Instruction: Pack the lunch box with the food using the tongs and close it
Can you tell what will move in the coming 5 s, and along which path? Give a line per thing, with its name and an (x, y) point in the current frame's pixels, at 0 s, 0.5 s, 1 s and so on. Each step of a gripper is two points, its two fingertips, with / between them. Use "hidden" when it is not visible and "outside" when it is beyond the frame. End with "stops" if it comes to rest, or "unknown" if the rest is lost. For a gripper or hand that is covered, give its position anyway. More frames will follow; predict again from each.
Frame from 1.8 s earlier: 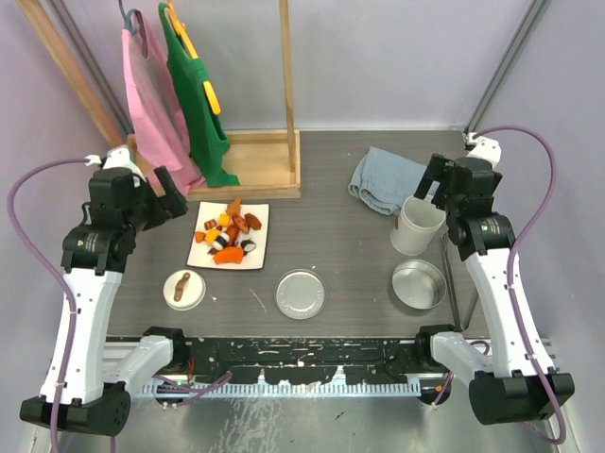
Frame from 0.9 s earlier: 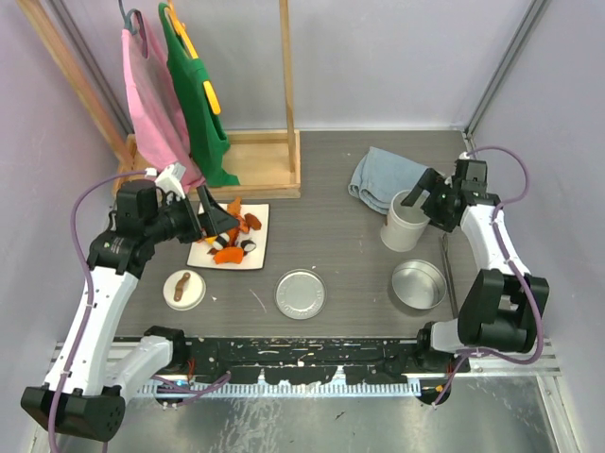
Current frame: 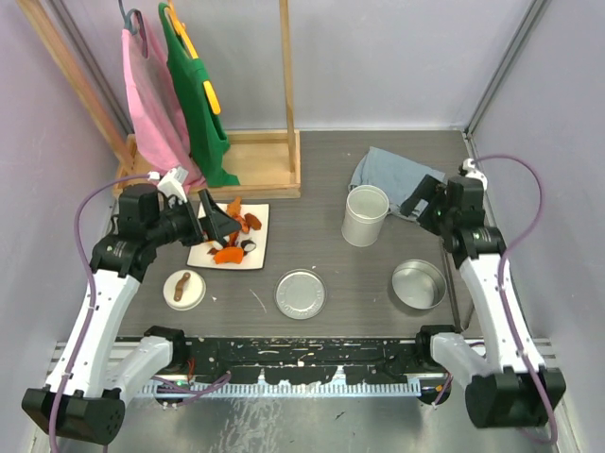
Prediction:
round metal tin: (418, 285) (405, 284) (388, 283) stops
metal tongs: (463, 281) (463, 281) (463, 281) (463, 281) (463, 281) (455, 277) (447, 272) stops
robot's left gripper: (216, 231)/(240, 225) (219, 233)/(243, 226) (218, 234)/(242, 227) (217, 238)/(242, 232) (216, 240)/(241, 234) (217, 241)/(242, 235) (216, 242)/(241, 236) (214, 244)/(240, 240) (214, 256)/(240, 254) (214, 259)/(240, 256) (209, 259)/(237, 256)
robot's right gripper: (403, 206)/(433, 223) (361, 265)/(384, 284) (390, 222)/(420, 240) (433, 258)/(457, 283) (402, 231)/(424, 253) (436, 251)/(462, 273) (412, 222)/(434, 244) (426, 247)/(456, 265) (417, 276)/(447, 292) (413, 243)/(439, 261) (423, 244)/(433, 250)

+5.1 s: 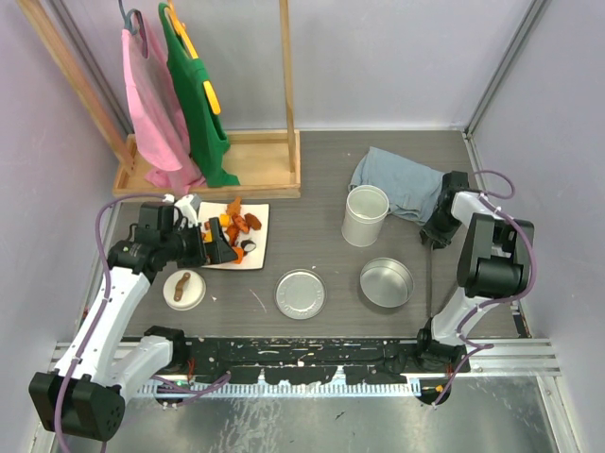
metal tongs: (446, 272) (446, 272) (446, 272) (446, 272) (446, 272) (446, 272) (446, 272) (441, 266) (437, 238) (437, 228) (437, 228)
folded blue cloth: (396, 183) (396, 183) (396, 183) (396, 182) (394, 173) (393, 166) stops
robot's right gripper: (424, 243)/(432, 248) (432, 228)/(436, 230) (430, 214)/(446, 222) (394, 185)/(414, 197) (385, 143)/(403, 160) (417, 154)/(445, 171) (425, 258)/(454, 278) (417, 276)/(446, 294) (417, 248)/(439, 260) (417, 239)/(444, 253) (417, 241)/(444, 253)

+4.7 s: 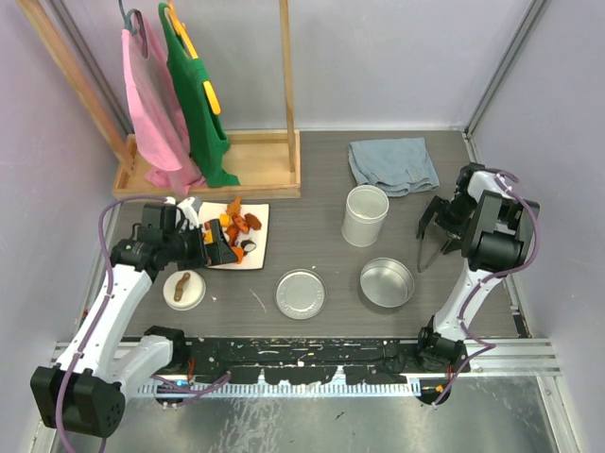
metal tongs: (438, 228) (436, 228) (436, 227) (440, 212) (461, 170) (431, 151) (359, 181) (314, 213) (281, 242) (271, 255) (258, 265)
robot's left gripper: (209, 263)/(237, 258) (209, 263)/(237, 258) (208, 263)/(236, 258) (208, 263)/(236, 258) (208, 263)/(236, 258) (204, 260)/(233, 255) (200, 259)/(230, 255) (181, 256)/(213, 249) (164, 260)/(199, 249) stops
robot's right gripper: (418, 237)/(444, 253) (413, 241)/(440, 252) (414, 241)/(441, 253) (422, 234)/(440, 242) (448, 186)/(465, 194) (420, 158)/(439, 164) (358, 190)/(372, 187) (315, 238)/(325, 230) (286, 258)/(296, 250) (275, 270)/(286, 259) (263, 279)/(275, 264)

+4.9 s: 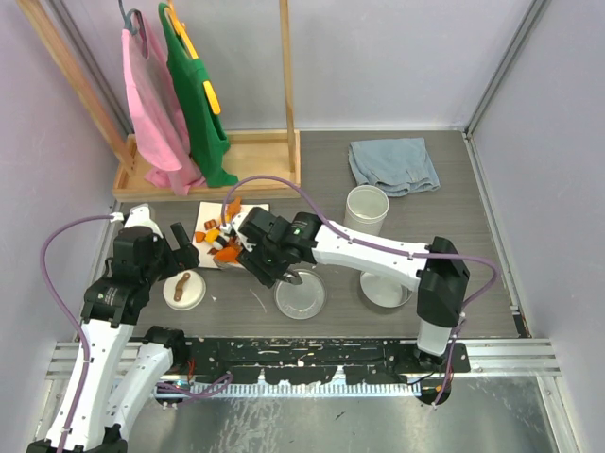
metal tongs: (258, 265) (258, 263) (256, 262) (253, 261) (251, 261) (252, 262) (270, 252) (311, 233) (349, 232) (382, 230) (362, 226)
orange salmon piece: (228, 256) (228, 255) (227, 254) (225, 254) (225, 256) (225, 257) (238, 240) (277, 205) (324, 199) (364, 195) (360, 203)
robot's right gripper: (263, 280)/(274, 265) (266, 277)/(277, 260) (270, 279)/(278, 263) (265, 274)/(272, 259) (263, 273)/(268, 261) (263, 274)/(267, 265) (268, 271)/(272, 262) (340, 216)/(350, 211) (380, 236)/(390, 233) (381, 243)/(394, 238) (359, 228)/(374, 223)

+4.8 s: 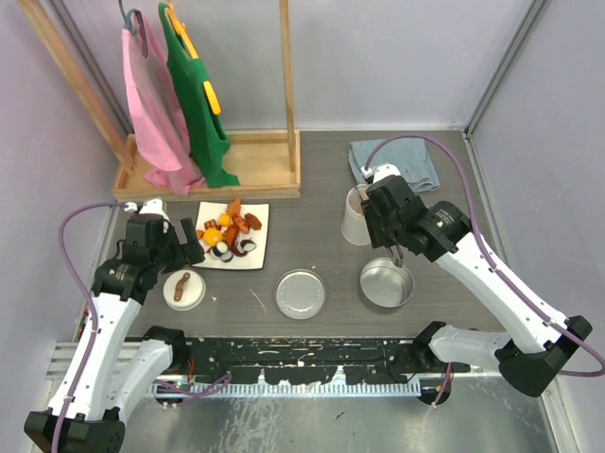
metal tongs: (380, 226) (324, 227) (269, 229) (254, 224) (250, 224) (249, 224) (252, 225) (257, 225) (273, 220) (326, 208) (375, 225)
orange-brown fried piece: (233, 207) (233, 207) (233, 207) (235, 207) (235, 207) (235, 208) (238, 207) (240, 203) (251, 190) (308, 166) (366, 176)
robot's right gripper: (374, 234)/(390, 229) (312, 233)/(326, 226) (270, 241)/(285, 235) (252, 237)/(268, 232) (246, 235)/(262, 231) (247, 237)/(262, 234) (248, 238)/(259, 235) (253, 240)/(264, 238) (267, 229)/(278, 226) (327, 221)/(341, 216) (375, 239)/(389, 234)

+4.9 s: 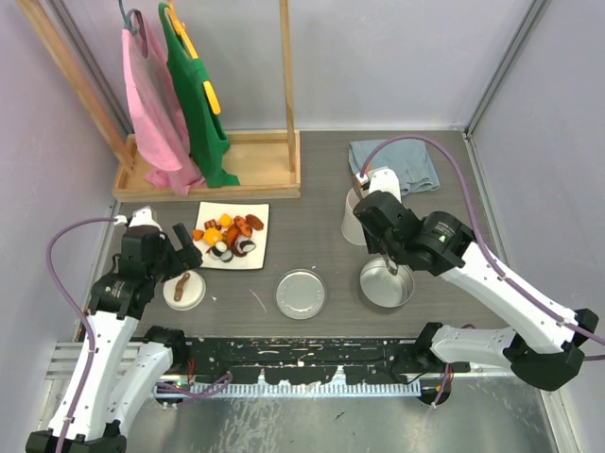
metal tongs: (375, 224) (376, 232) (376, 240) (365, 229) (322, 228) (267, 240) (241, 255) (236, 259) (232, 261) stops
robot's left gripper: (166, 266)/(199, 252) (166, 266)/(199, 252) (167, 266)/(200, 252) (167, 266)/(200, 253) (167, 266)/(200, 253) (161, 268)/(194, 252) (151, 267)/(184, 249) stops
robot's right gripper: (373, 234)/(387, 230) (378, 250)/(392, 245) (376, 252)/(391, 246) (364, 241)/(381, 235) (312, 233)/(328, 227) (263, 254)/(277, 243) (246, 271)/(258, 256) (242, 273)/(254, 257) (243, 277)/(254, 261) stops

